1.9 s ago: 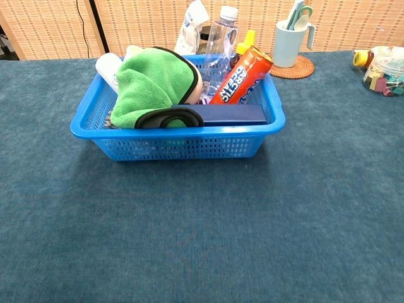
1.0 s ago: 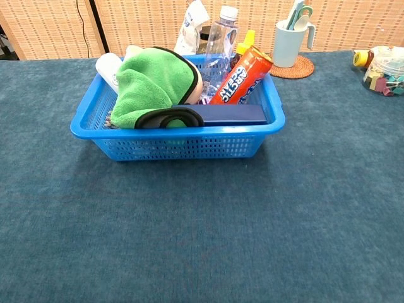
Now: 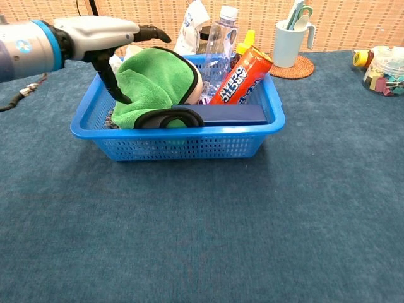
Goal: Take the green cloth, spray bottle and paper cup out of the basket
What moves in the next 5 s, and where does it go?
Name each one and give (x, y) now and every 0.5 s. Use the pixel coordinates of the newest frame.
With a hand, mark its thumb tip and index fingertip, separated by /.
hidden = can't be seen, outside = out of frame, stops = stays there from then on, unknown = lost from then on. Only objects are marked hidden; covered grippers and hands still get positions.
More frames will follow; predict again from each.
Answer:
green cloth: (155, 88) (157, 90) (140, 43) (55, 23) (28, 50) (40, 94) stops
white and blue spray bottle: (131, 91) (131, 91) (131, 91) (131, 91) (131, 91) (131, 91) (131, 91) (131, 91) (131, 91) (130, 90) (127, 81)
white paper cup: (139, 67) (139, 67) hidden (139, 67) (139, 67) (139, 67) (139, 67) (139, 67) (139, 67) (137, 67) (133, 60)
five-fingered robot hand: (129, 102)/(169, 41) (145, 80)/(157, 61) outside outside outside (17, 28)/(48, 2) (76, 83)/(106, 17) (103, 89)/(131, 45) (107, 97)/(133, 58) (113, 100)/(132, 69) (113, 88)/(125, 61)

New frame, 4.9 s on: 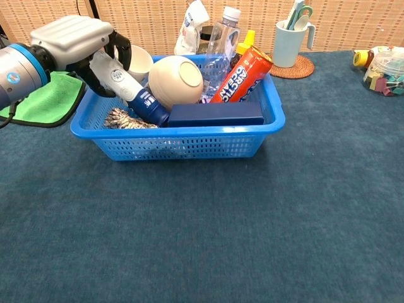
white and blue spray bottle: (129, 88) (122, 52) (106, 41) (116, 46) (114, 39) (106, 23) (64, 18) (18, 61) (15, 107) (13, 115) (13, 115)
white paper cup: (134, 66) (127, 33) (112, 24) (119, 76) (121, 73) stops
beige bowl: (175, 83) (175, 66) (176, 64) (177, 64) (178, 62) (176, 69) (172, 81) stops
five-fingered robot hand: (114, 95)/(126, 69) (109, 60)/(119, 28) (95, 51)/(103, 19) (108, 57)/(118, 25) (106, 50)/(115, 16) (105, 45)/(113, 10) outside outside (42, 61)/(62, 0) (87, 62)/(99, 19) (109, 70)/(117, 45)

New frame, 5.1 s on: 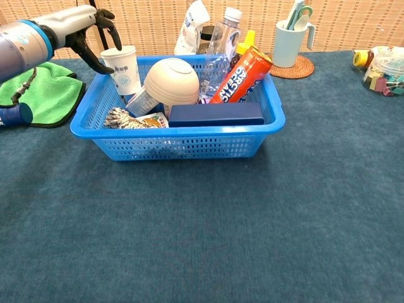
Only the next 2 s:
white paper cup: (122, 70) (124, 67) (116, 37) (65, 27) (102, 68)
five-fingered robot hand: (113, 71)/(121, 49) (119, 63)/(121, 44) (102, 35)/(104, 12) (49, 25)/(47, 1) (32, 42)/(41, 0)

